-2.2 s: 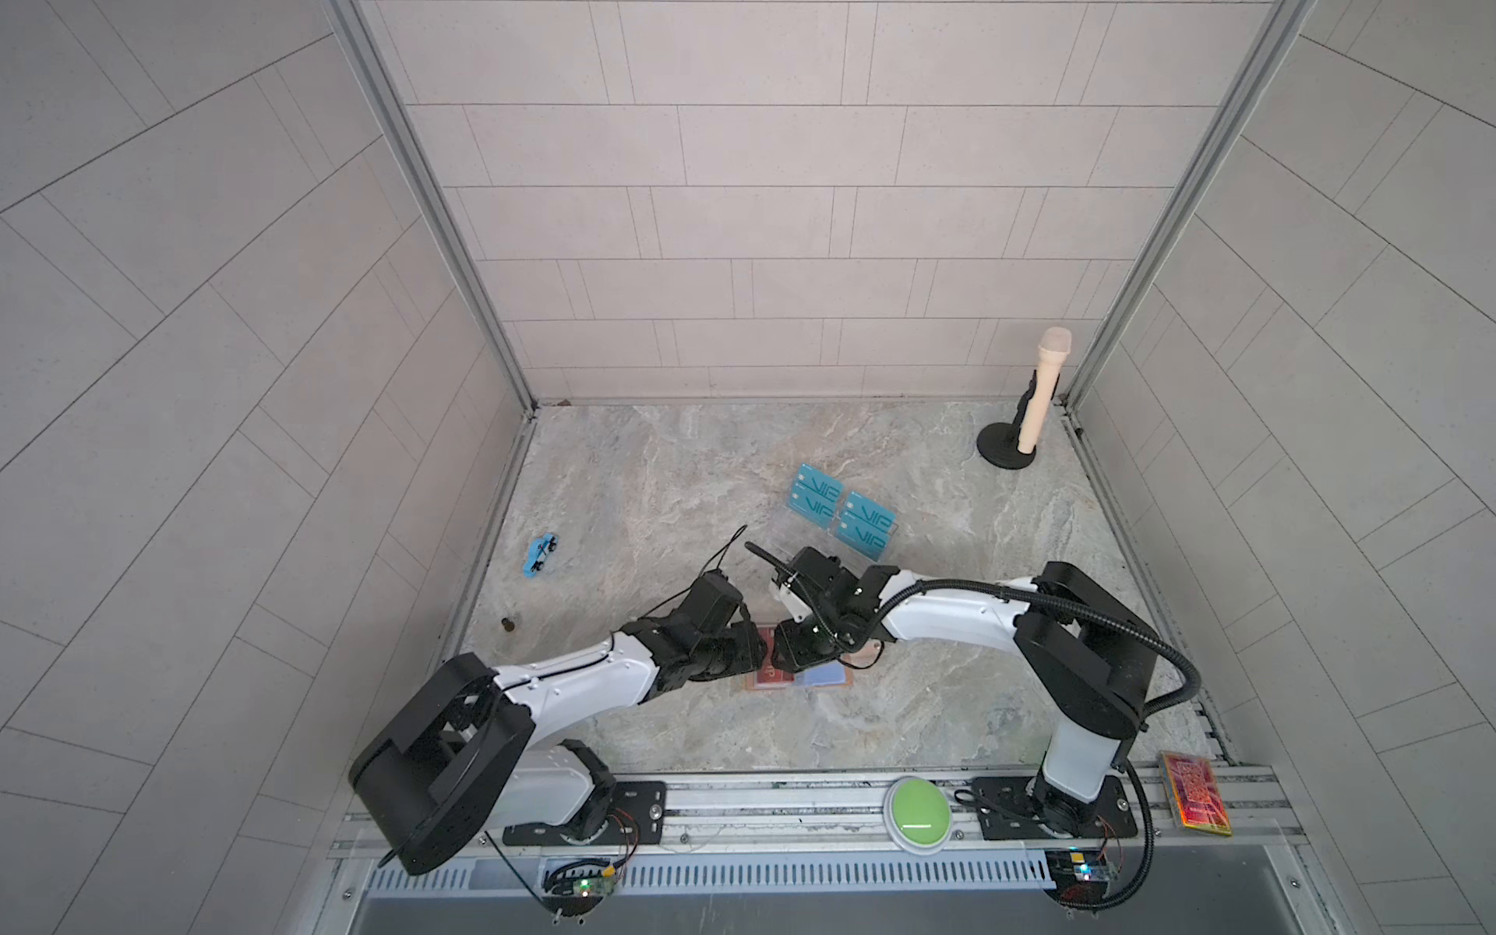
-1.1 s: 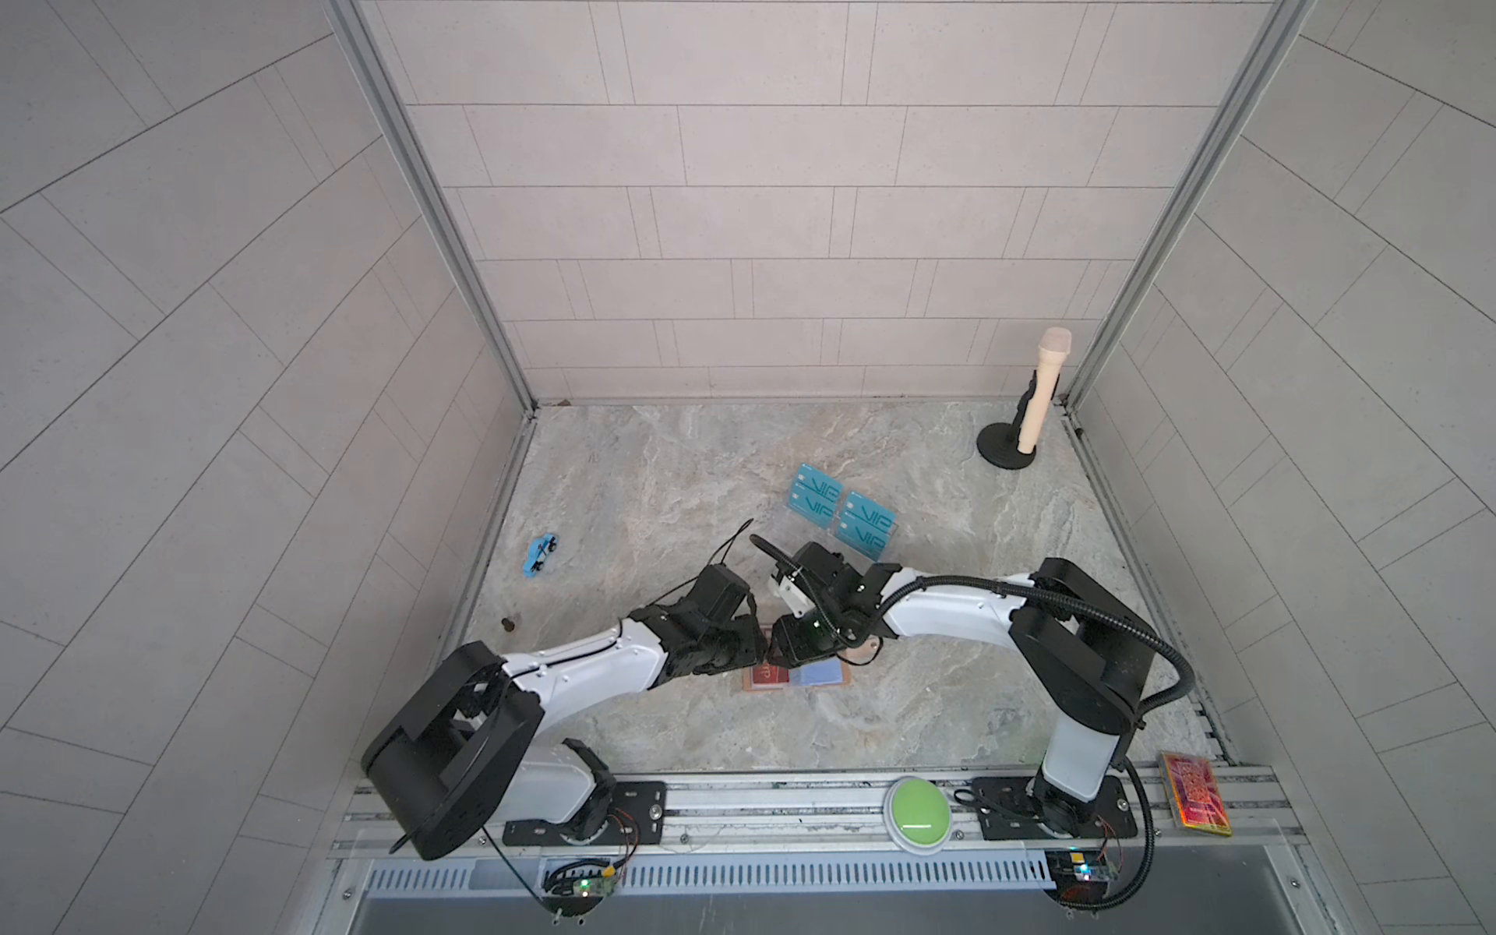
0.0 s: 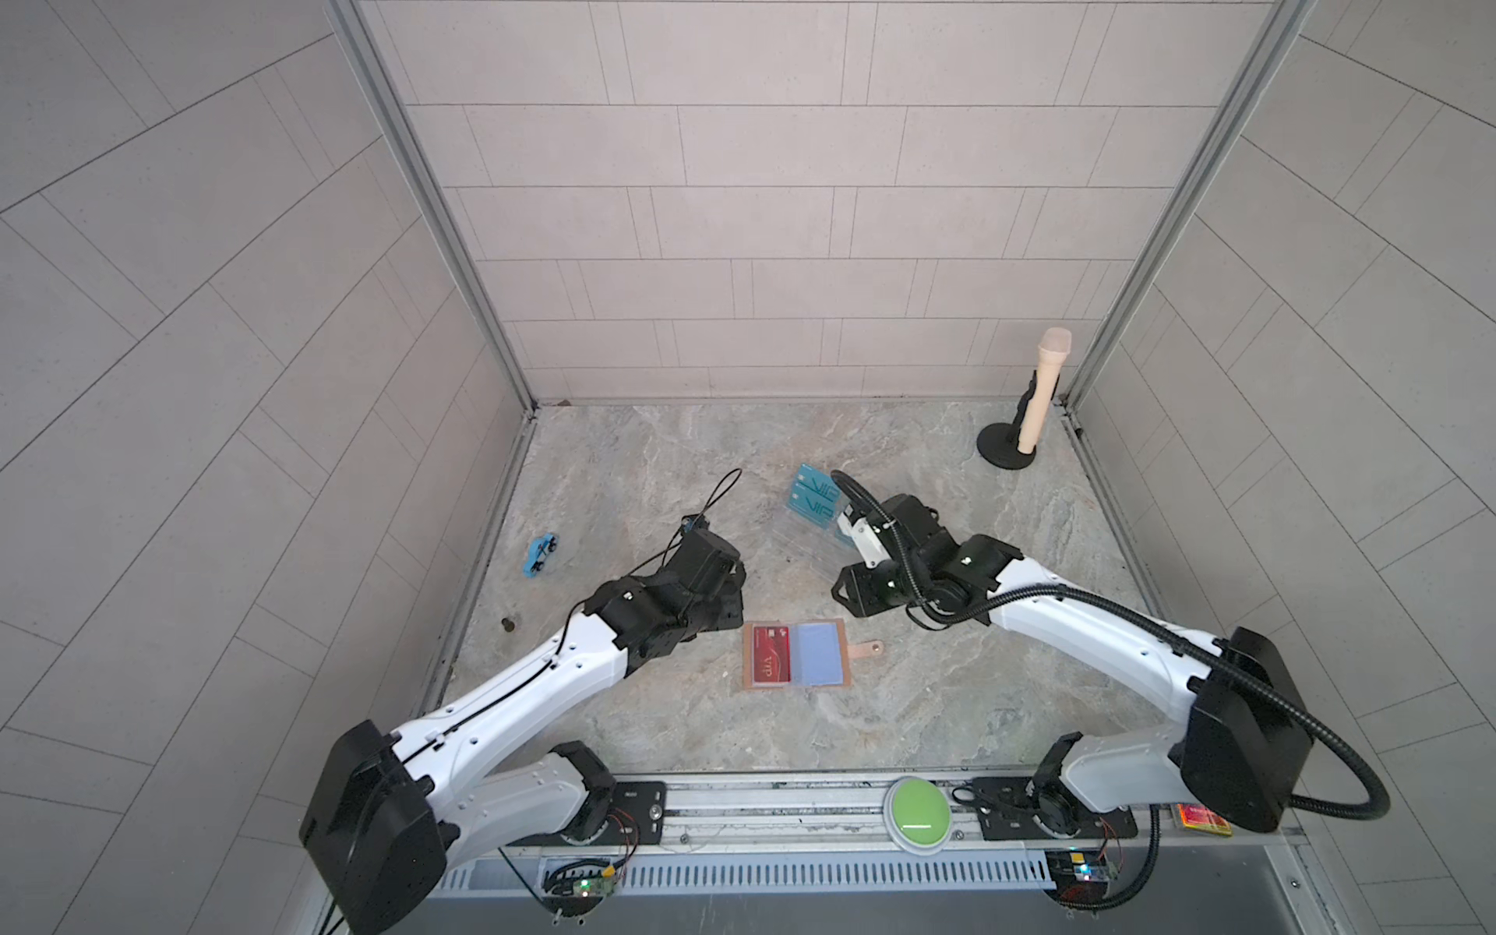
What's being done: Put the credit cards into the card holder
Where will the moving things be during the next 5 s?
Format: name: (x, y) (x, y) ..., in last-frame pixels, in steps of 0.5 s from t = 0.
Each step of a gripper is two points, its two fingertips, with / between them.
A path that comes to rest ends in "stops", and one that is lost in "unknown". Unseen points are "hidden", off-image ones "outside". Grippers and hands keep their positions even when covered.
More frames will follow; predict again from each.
left gripper: (736, 626)/(741, 617) (795, 657)/(802, 640) (802, 654)/(810, 639) (809, 651)/(818, 637) (815, 649)/(825, 635) (820, 648)/(829, 634) (823, 646)/(833, 632) (823, 646)/(831, 633) (816, 647)/(824, 637) stops
right gripper: (839, 603)/(832, 591) (832, 652)/(825, 643) (831, 655)/(824, 646) (830, 658)/(823, 648) (832, 659)/(825, 650) (836, 659)/(829, 650) (840, 659)/(833, 650) (845, 657)/(838, 648) (854, 652)/(847, 643) (848, 651)/(841, 640) (840, 655)/(833, 642)

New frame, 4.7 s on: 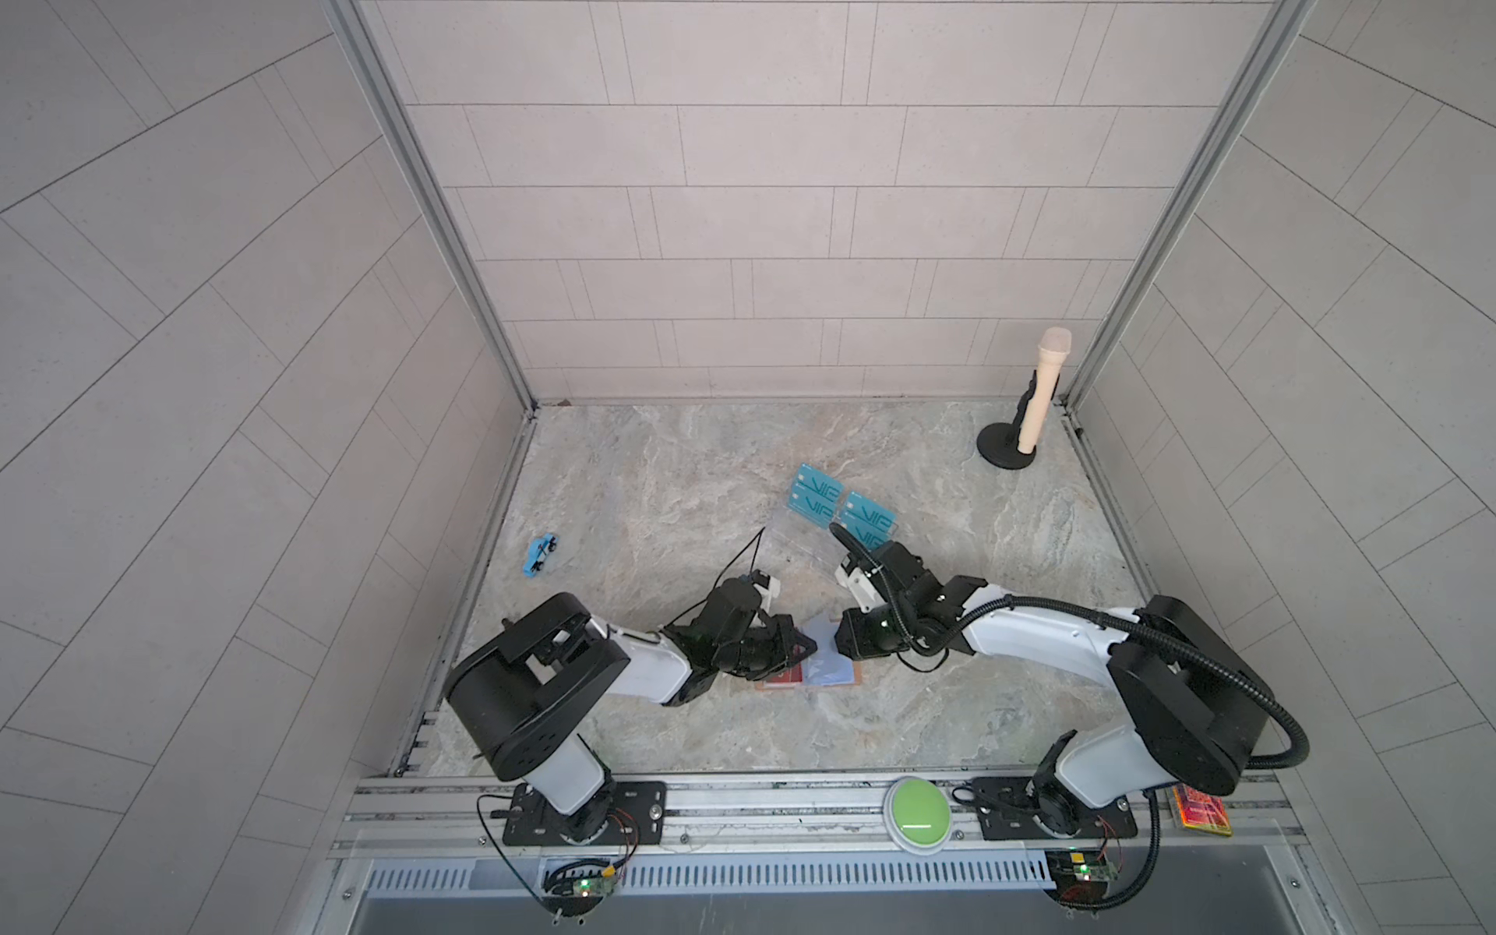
left gripper: (811, 652)/(818, 645) (816, 650)/(823, 640) (781, 646)/(791, 626) (760, 647)/(770, 626) (750, 645)/(755, 628) (750, 639)/(757, 624) (755, 638)/(762, 624) (757, 638)/(762, 624) (761, 632)/(766, 618) (766, 625)/(770, 611) (769, 619)/(774, 605)
right gripper: (841, 652)/(834, 640) (839, 657)/(832, 643) (810, 666)/(805, 656) (799, 622)/(793, 614) (801, 544)/(794, 535) (843, 526)/(834, 517) (848, 524)/(841, 514) (851, 528)/(841, 516) stops

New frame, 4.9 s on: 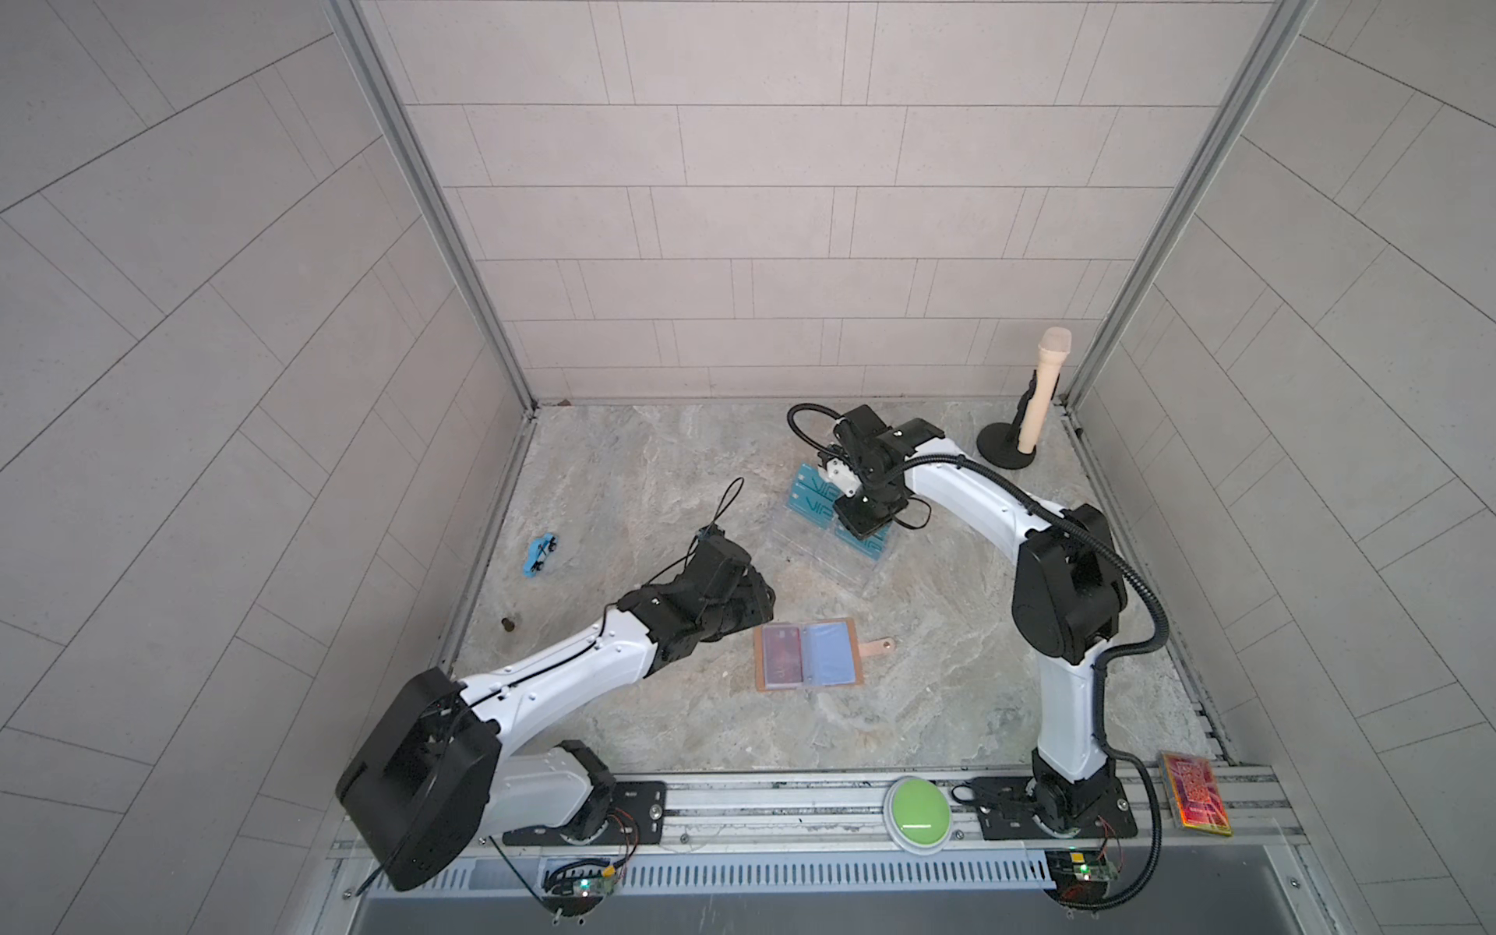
teal credit card: (863, 533) (863, 526) (861, 518) (846, 558) (830, 636) (821, 653) (823, 654) (822, 654) (819, 654) stops
left gripper: (769, 619)/(774, 605) (769, 619)/(774, 605) (769, 614)/(774, 600) (759, 621)/(763, 607) (760, 642)/(767, 631) (768, 657)/(776, 646) stops
right gripper: (856, 538)/(844, 526) (857, 529)/(845, 518) (859, 518)/(849, 506) (851, 552)/(844, 544) (836, 629)/(830, 622) (829, 646)/(822, 639) (832, 647)/(825, 643) (831, 647)/(824, 643) (827, 647)/(820, 641) stops

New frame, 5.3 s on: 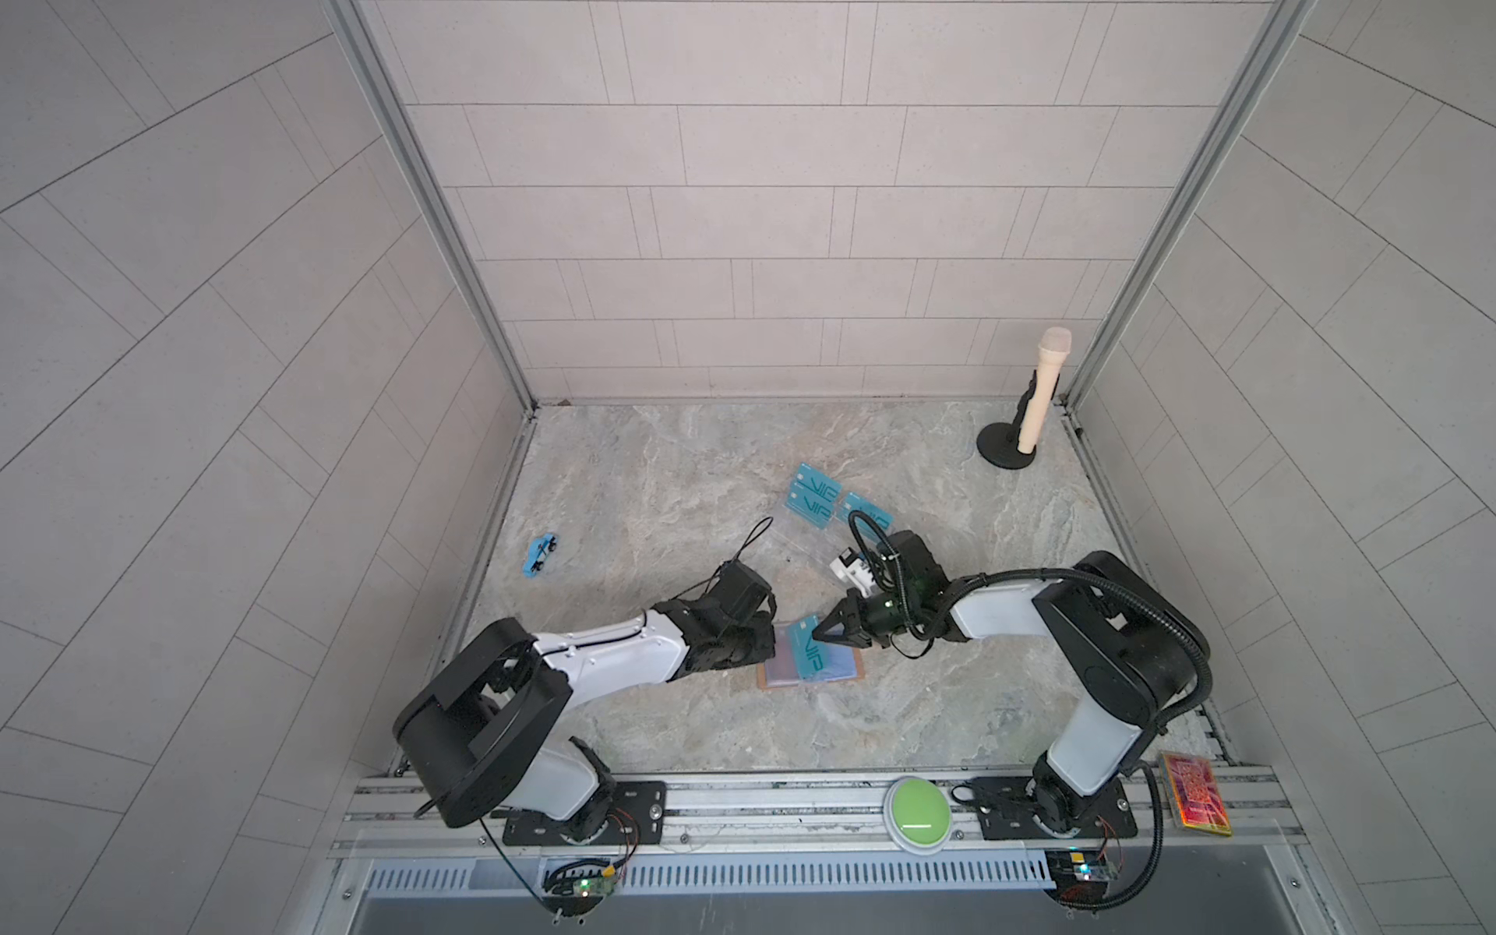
left gripper: (767, 659)/(774, 647) (764, 659)/(771, 647) (763, 666)/(770, 654) (765, 667)/(772, 655) (767, 666)/(774, 654) (763, 668)/(770, 657) (754, 657)/(759, 644) (777, 654)/(783, 638) (810, 654)/(819, 640) (820, 654)/(830, 640) (822, 654)/(833, 639)
right gripper: (818, 640)/(811, 633) (813, 650)/(806, 643) (805, 662)/(800, 654) (793, 668)/(789, 659) (788, 669)/(783, 659) (794, 664)/(787, 655) (818, 652)/(811, 641) (837, 653)/(830, 643) (845, 664)/(837, 654) stops

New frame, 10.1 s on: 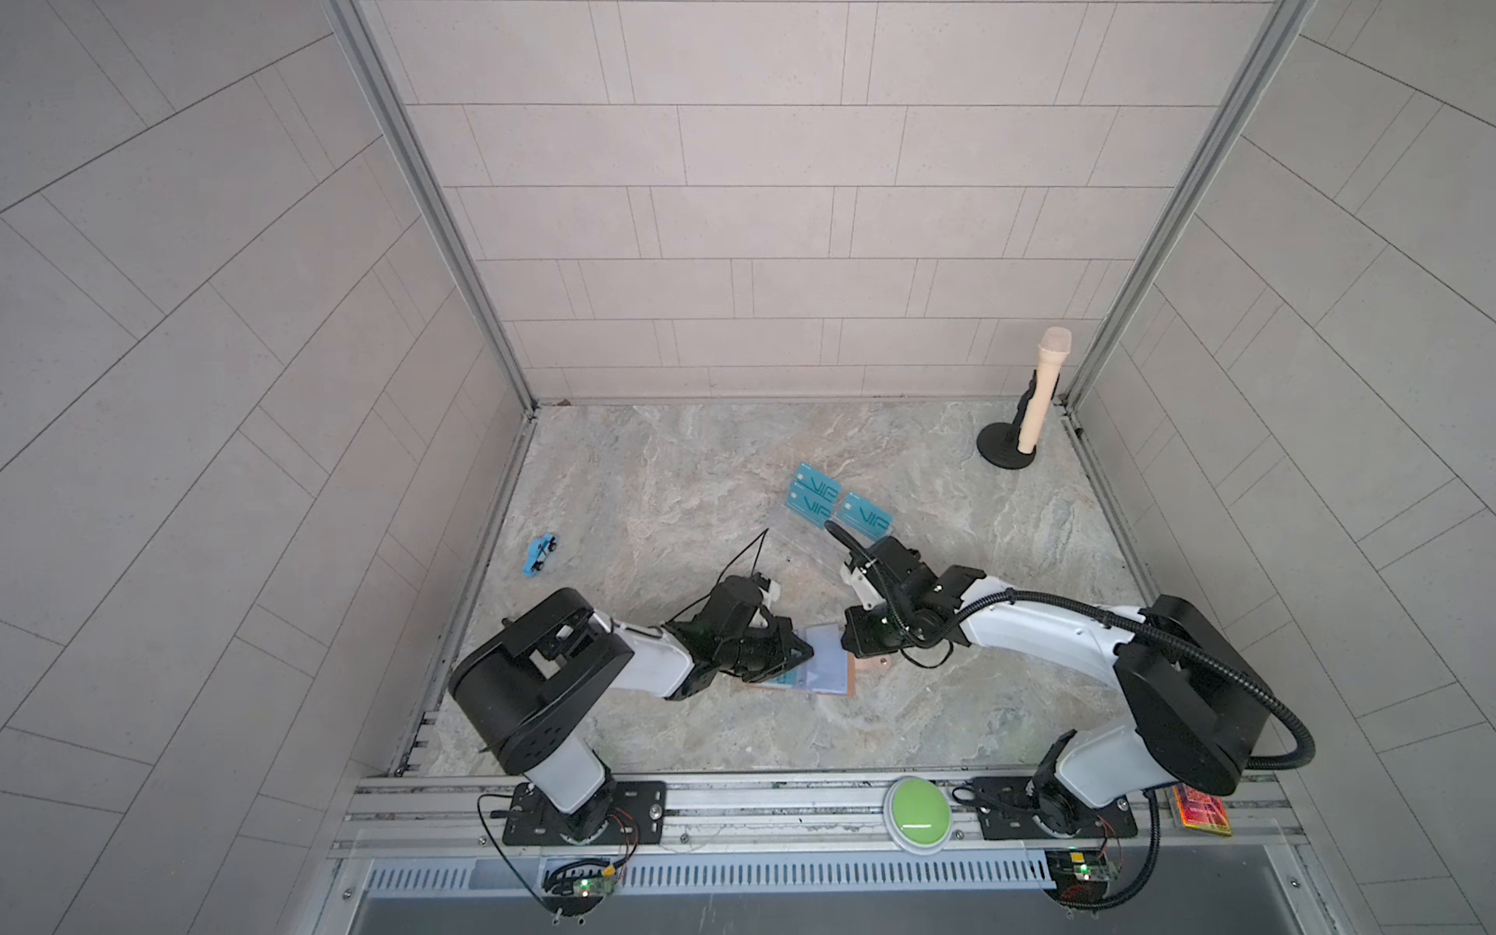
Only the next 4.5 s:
left gripper: (806, 657)/(813, 650) (806, 657)/(813, 650) (806, 659)/(818, 645) (789, 653)/(808, 634) (756, 645)/(772, 627) (757, 657)/(771, 640) (759, 664)/(773, 647) (747, 653)/(757, 638) (737, 643)/(744, 630) (732, 639)/(739, 627)
right gripper: (846, 652)/(839, 643) (841, 654)/(834, 645) (836, 661)/(829, 650) (829, 667)/(822, 656) (807, 670)/(800, 660) (795, 665)/(788, 657) (792, 657)/(785, 650) (807, 575)/(800, 566) (815, 508)/(807, 497) (810, 499)/(798, 490)

